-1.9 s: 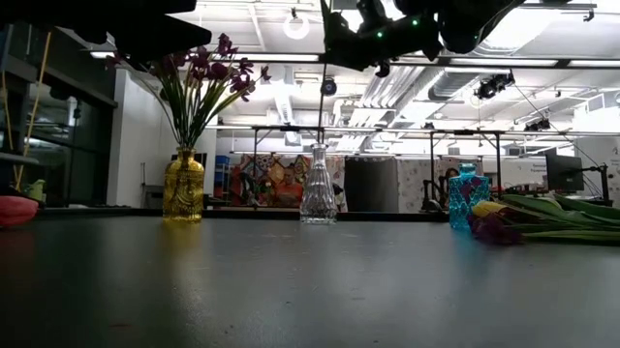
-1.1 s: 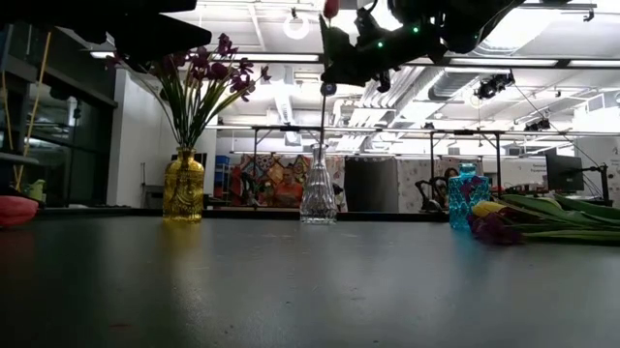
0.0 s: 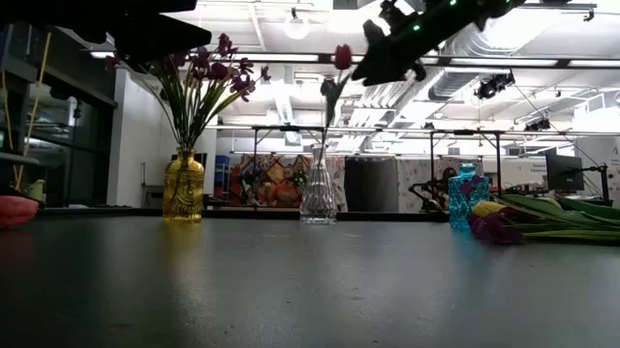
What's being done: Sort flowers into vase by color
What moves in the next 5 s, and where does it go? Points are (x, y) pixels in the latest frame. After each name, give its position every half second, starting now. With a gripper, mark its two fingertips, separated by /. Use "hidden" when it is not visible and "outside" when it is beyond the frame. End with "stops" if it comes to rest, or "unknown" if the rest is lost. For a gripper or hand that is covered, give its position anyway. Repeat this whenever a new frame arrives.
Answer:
yellow tulip: (572, 214) (572, 214) (572, 214) (568, 203) (558, 176) (548, 149) (521, 110) (469, 50) (449, 56) (413, 48) (463, 50)
left gripper: (211, 37)/(196, 5) (211, 37)/(196, 5) (211, 37)/(196, 5) (211, 37)/(196, 5) (211, 37)/(196, 5) (211, 37)/(196, 5) (211, 37)/(196, 5) (211, 39)/(196, 5) (215, 43)/(203, 10) (211, 49)/(199, 17) (215, 55)/(203, 26)
right gripper: (362, 84)/(351, 78) (419, 114)/(409, 107) (458, 143)/(450, 135) outside outside outside (547, 106)/(540, 103) (467, 37)/(461, 33) (443, 47)/(439, 42) (411, 46)/(407, 41) (461, 40)/(463, 35)

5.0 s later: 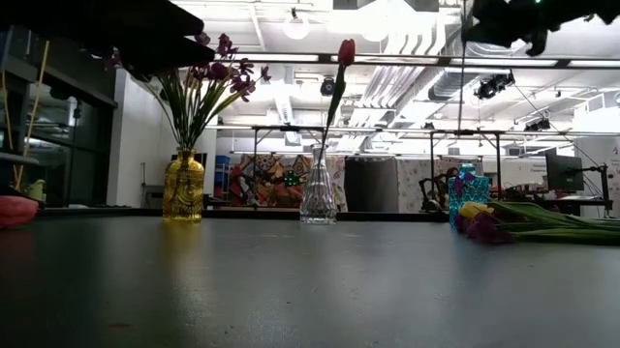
yellow tulip: (463, 50) (458, 68) (459, 64) (456, 65) (450, 68) (451, 80) (450, 92) (447, 106) (445, 120) stops
right gripper: (461, 40)/(463, 35) (453, 61)/(456, 56) (454, 59)/(457, 54) (451, 60)/(454, 55) (445, 62)/(447, 57) (445, 73)/(448, 69) (456, 89)/(457, 80) (481, 110)/(477, 91) (507, 131)/(498, 102) outside outside

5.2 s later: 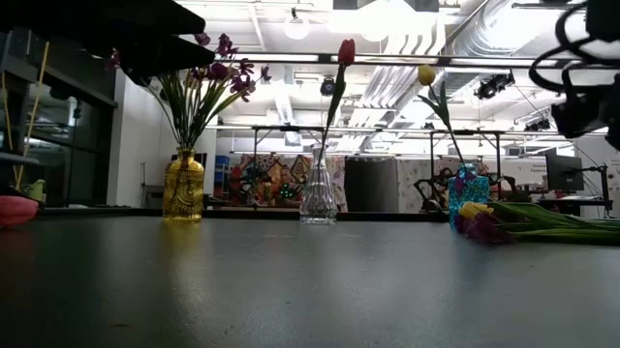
yellow tulip: (533, 216) (533, 216) (533, 216) (533, 216) (533, 216) (536, 214) (539, 213) (524, 184) (503, 140) (497, 104) (491, 68)
bunch of purple flowers: (529, 225) (529, 225) (529, 225) (529, 225) (529, 225) (533, 219) (537, 214) (533, 217) (526, 221) stops
right gripper: outside outside outside outside outside outside outside outside (606, 147)/(600, 143) (557, 109)/(551, 104) (507, 70)/(503, 66)

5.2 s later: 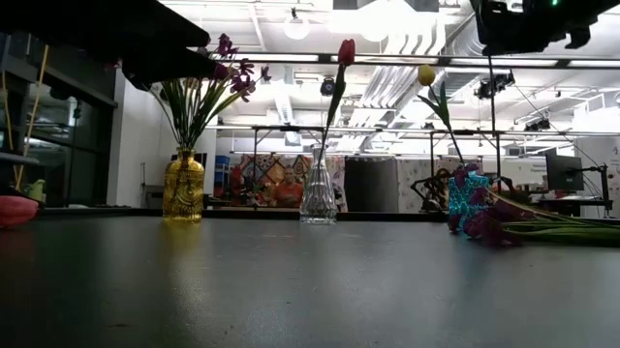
yellow tulip: (488, 53) (471, 66) (450, 58) (462, 60) (474, 63) (474, 75) (467, 93) (460, 109) (454, 114) stops
left gripper: (217, 69)/(210, 39) (218, 70)/(212, 41) (218, 72)/(212, 46) (220, 74)/(215, 49) (221, 76)/(217, 51) (222, 77)/(218, 52) (222, 77)/(218, 52) (222, 77)/(218, 52) (222, 77)/(218, 52) (190, 102)/(180, 50) outside
right gripper: (487, 55)/(483, 50) (469, 72)/(466, 67) (447, 63)/(445, 58) (457, 70)/(457, 66) (468, 78)/(469, 73) (468, 90)/(471, 85) (463, 105)/(465, 100) (462, 120)/(462, 113) (482, 132)/(466, 120) (463, 146)/(464, 113) (454, 115)/(458, 78)

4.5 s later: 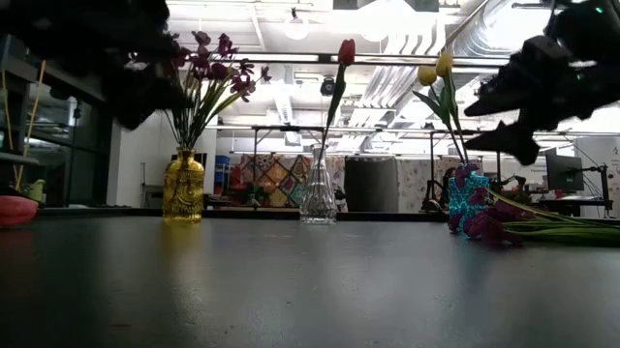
red tulip: (14, 211) (14, 211) (14, 211) (14, 211) (14, 211) (24, 213) (73, 204) (168, 141) (264, 78) (313, 43) (305, 53)
left gripper: (190, 102)/(180, 50) outside outside outside outside outside outside outside outside (308, 11)/(307, 10) (308, 38)/(307, 35)
right gripper: (463, 146)/(464, 113) (454, 115)/(458, 78) (416, 97)/(417, 63) (381, 98)/(378, 69) (382, 102)/(378, 74) (383, 104)/(378, 76) (382, 105)/(379, 76) (381, 101)/(378, 72) stops

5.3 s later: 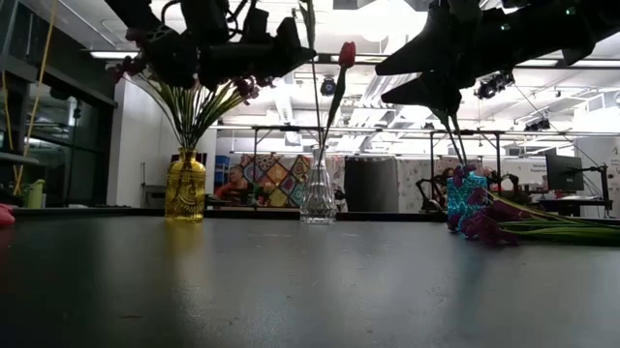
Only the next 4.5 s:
red tulip: (313, 62) (313, 73) (310, 102) (306, 106) stops
left gripper: (318, 54)/(316, 51) (319, 61)/(316, 58) (312, 51)/(309, 42) (285, 32)/(294, 17) (281, 25)/(286, 10) (277, 18)/(279, 4) (274, 14)/(274, 0) outside outside outside
right gripper: (381, 97)/(375, 69) (381, 99)/(375, 71) (381, 99)/(375, 71) (379, 97)/(373, 69) (371, 92)/(366, 59) (363, 86)/(359, 50) (355, 82)/(352, 44) (348, 80)/(346, 42) (342, 81)/(341, 43) (343, 91)/(343, 55)

